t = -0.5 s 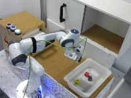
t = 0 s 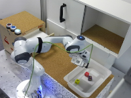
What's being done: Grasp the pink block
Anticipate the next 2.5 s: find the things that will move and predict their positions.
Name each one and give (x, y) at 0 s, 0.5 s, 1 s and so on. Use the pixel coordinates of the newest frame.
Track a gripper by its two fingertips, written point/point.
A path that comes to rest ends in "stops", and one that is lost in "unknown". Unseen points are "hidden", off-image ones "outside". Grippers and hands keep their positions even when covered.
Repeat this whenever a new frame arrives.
gripper: (83, 64)/(75, 61) (86, 68)/(78, 65) (88, 71)/(81, 67) (89, 73)/(82, 69) (91, 74)/(84, 70) (89, 73)/(86, 72)

